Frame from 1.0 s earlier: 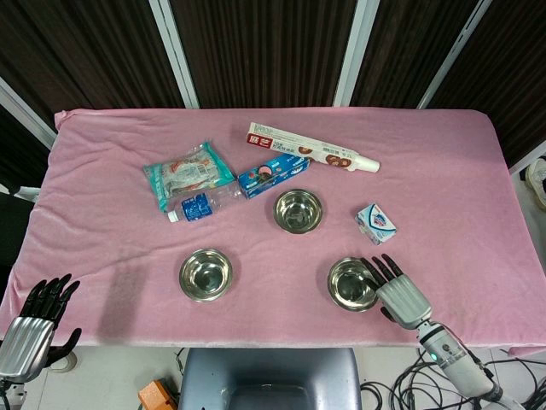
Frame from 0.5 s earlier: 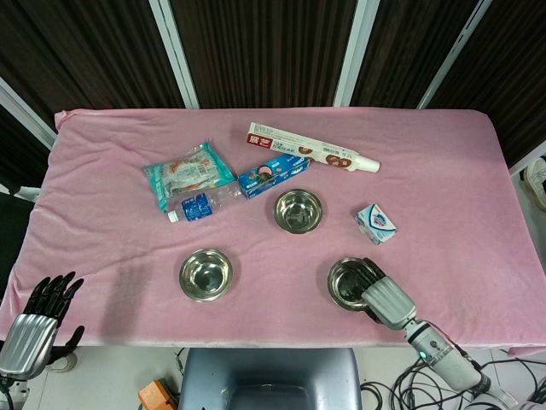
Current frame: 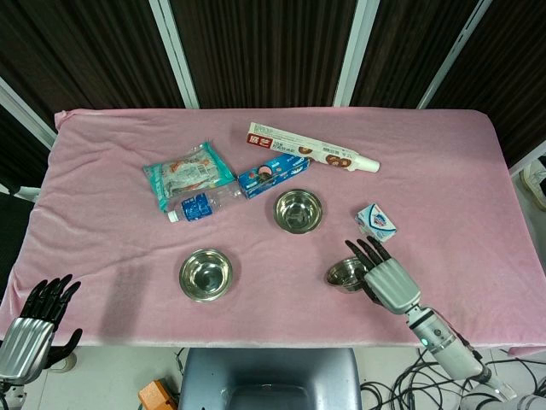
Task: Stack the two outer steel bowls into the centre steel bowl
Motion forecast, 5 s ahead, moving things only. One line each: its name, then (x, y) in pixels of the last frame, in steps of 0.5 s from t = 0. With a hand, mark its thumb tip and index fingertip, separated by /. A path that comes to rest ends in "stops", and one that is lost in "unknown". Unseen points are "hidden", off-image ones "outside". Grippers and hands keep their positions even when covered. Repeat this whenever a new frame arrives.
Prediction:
steel bowl: (351, 274) (324, 201) (303, 205) (296, 212) stops
steel bowl: (206, 275) (206, 275) (206, 275) (206, 275) (206, 275) (206, 275) (206, 275) (226, 272) (253, 224) (287, 203) (295, 210)
left robot hand: (79, 331)/(79, 284) (74, 328)/(73, 280) (78, 329)/(79, 281) (95, 334)/(99, 287) (138, 332)/(150, 290) (195, 311)/(210, 276) (202, 305)/(213, 280) (211, 283)/(215, 259) (235, 236)/(238, 212) (274, 216)/(275, 192) (282, 227)/(285, 200)
right robot hand: (361, 281)/(356, 270) (334, 210)/(328, 197) (306, 216)/(300, 202) (327, 240)/(315, 211) (397, 281)/(381, 234) (459, 324)/(456, 272) (471, 321)/(473, 268) (478, 324)/(486, 269) (490, 328)/(506, 272) (506, 322)/(528, 264) (514, 318)/(540, 260)

